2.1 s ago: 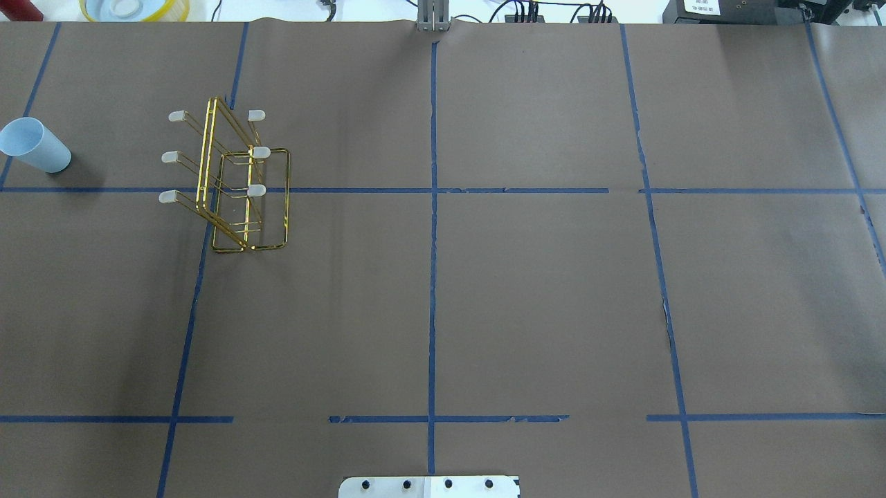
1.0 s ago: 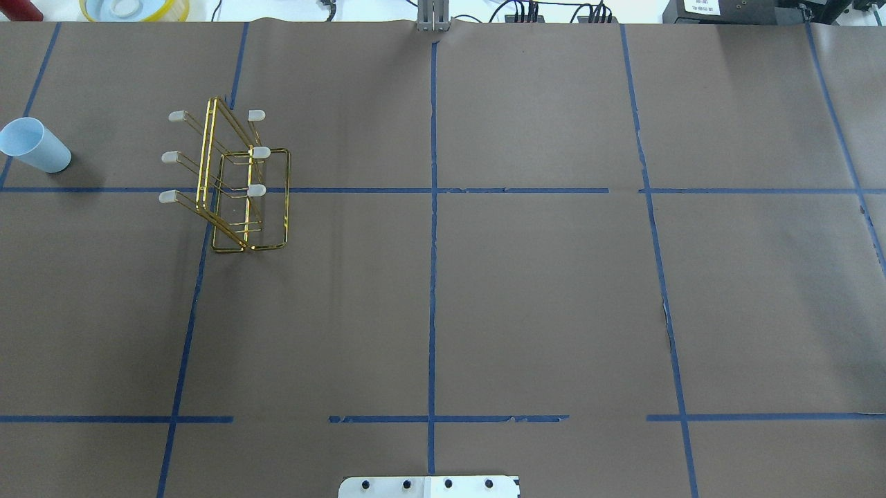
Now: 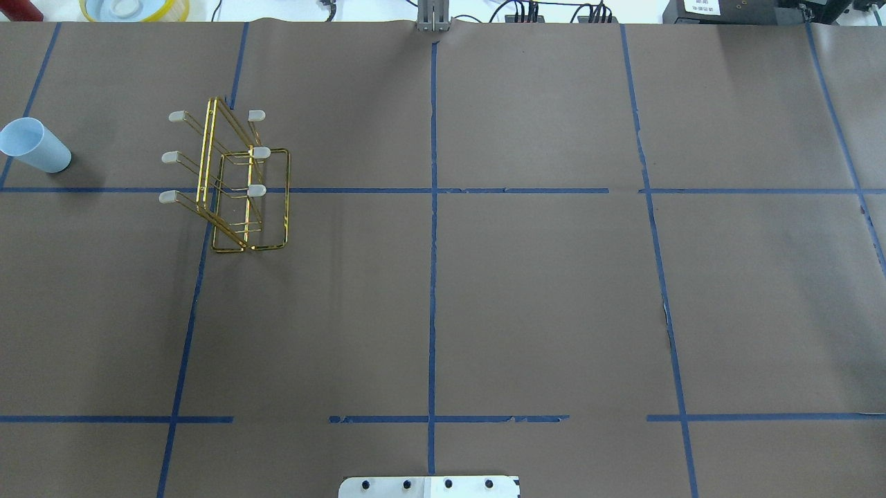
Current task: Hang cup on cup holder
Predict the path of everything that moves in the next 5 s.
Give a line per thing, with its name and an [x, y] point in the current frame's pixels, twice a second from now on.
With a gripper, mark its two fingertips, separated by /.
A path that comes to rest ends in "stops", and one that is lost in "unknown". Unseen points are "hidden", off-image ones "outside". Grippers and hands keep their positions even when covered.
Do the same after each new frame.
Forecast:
robot's left gripper: outside outside outside outside/[12, 120] outside/[21, 133] outside/[38, 140] [7, 168]/[55, 142] [37, 189]/[84, 165] [18, 184]/[65, 159] [5, 180]/[52, 153] [7, 173]/[53, 147]

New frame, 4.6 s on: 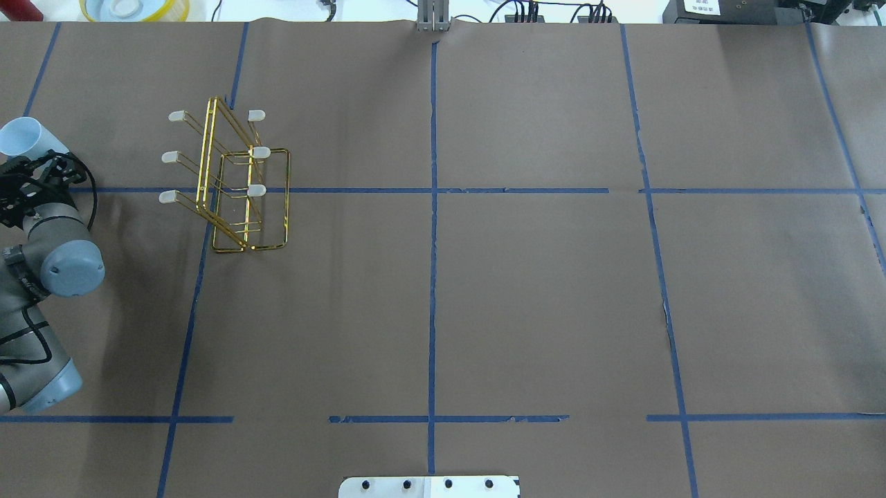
light blue cup: [35, 144] [34, 144] [32, 144] [30, 144] [28, 144] [26, 142] [19, 136] [13, 129] [7, 109] hidden [9, 51]
robot's left gripper: [5, 178]/[51, 152] [11, 171]/[57, 144] [17, 169]/[63, 143] [6, 169]/[52, 143] [3, 158]/[50, 133] outside/[45, 134] outside/[37, 134] outside/[26, 121] outside/[10, 74] outside outside

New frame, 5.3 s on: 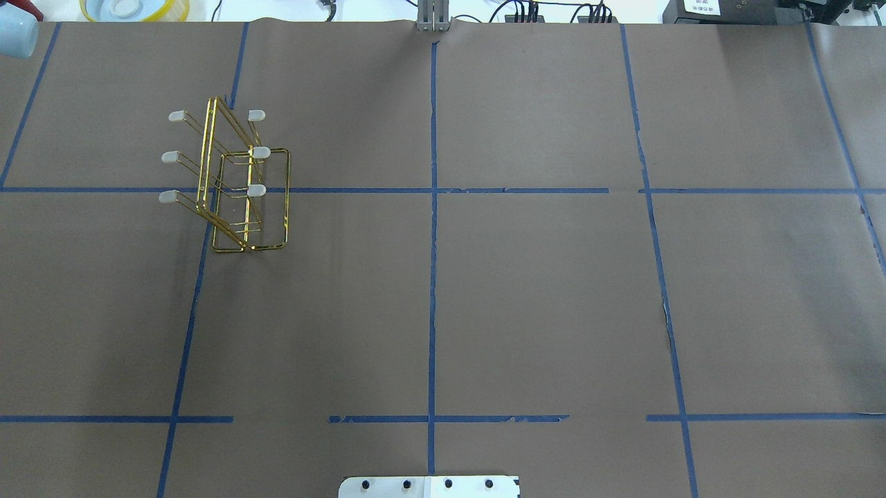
light blue cup: [14, 32] [18, 23] [13, 29] [8, 36] [12, 74] [22, 129] [40, 148] [94, 179] [124, 194] [132, 194] [136, 189]
robot's left gripper: outside [16, 31]/outside [31, 35]/outside [39, 51]/outside [32, 102]/outside [49, 144]/[0, 110] [68, 155]/[23, 132] [126, 180]/[84, 165] [156, 197]/[114, 184] [165, 200]/[123, 186] [166, 189]/[123, 175]

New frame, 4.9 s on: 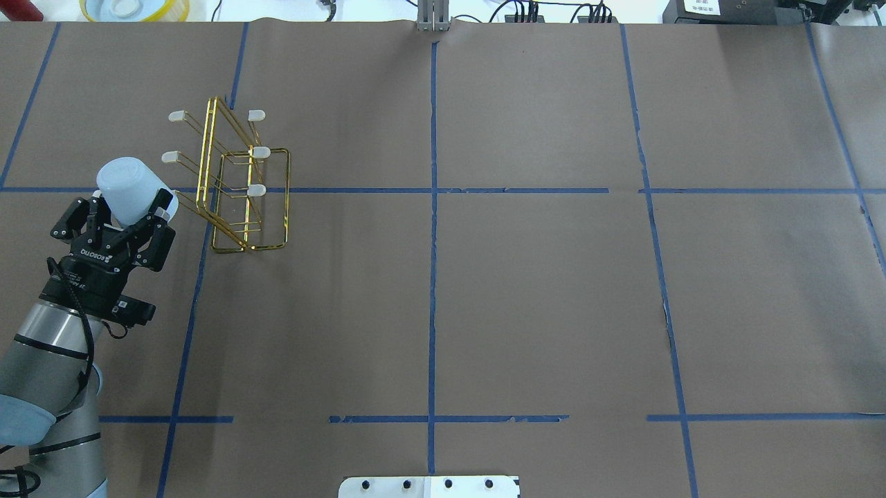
light blue cup: [136, 191] [139, 179] [144, 176] [152, 173] [157, 176] [158, 177] [161, 181] [184, 209] stops
robot's left gripper: [166, 191]/[124, 178] [171, 180]/[128, 166] [174, 176]/[131, 163] [181, 174]/[139, 160] [185, 177]/[144, 163] [186, 179]/[144, 165] [189, 182]/[141, 165] [191, 182]/[135, 162] [185, 162]/[126, 140] [169, 137]/[99, 103] [142, 110]/[60, 58]

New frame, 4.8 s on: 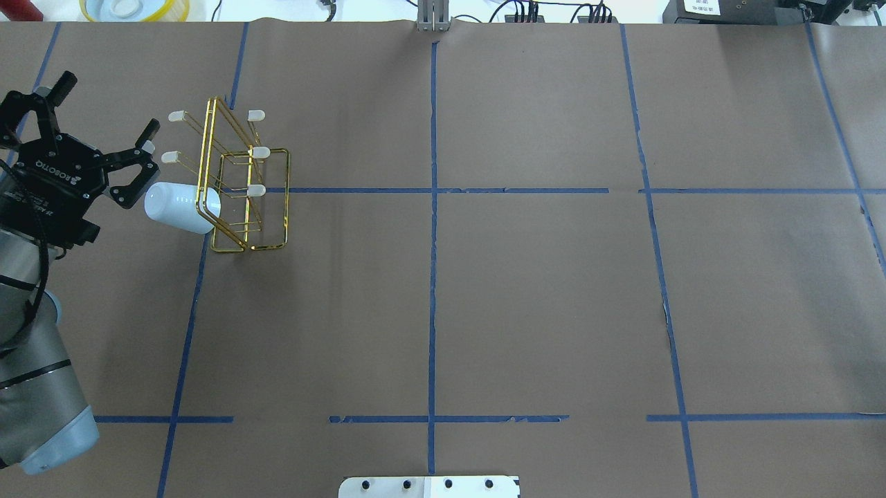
robot's left gripper: [155, 122]/[77, 78] [128, 100]/[47, 44] [95, 77]/[18, 17] [9, 36]/outside outside outside outside outside outside outside outside

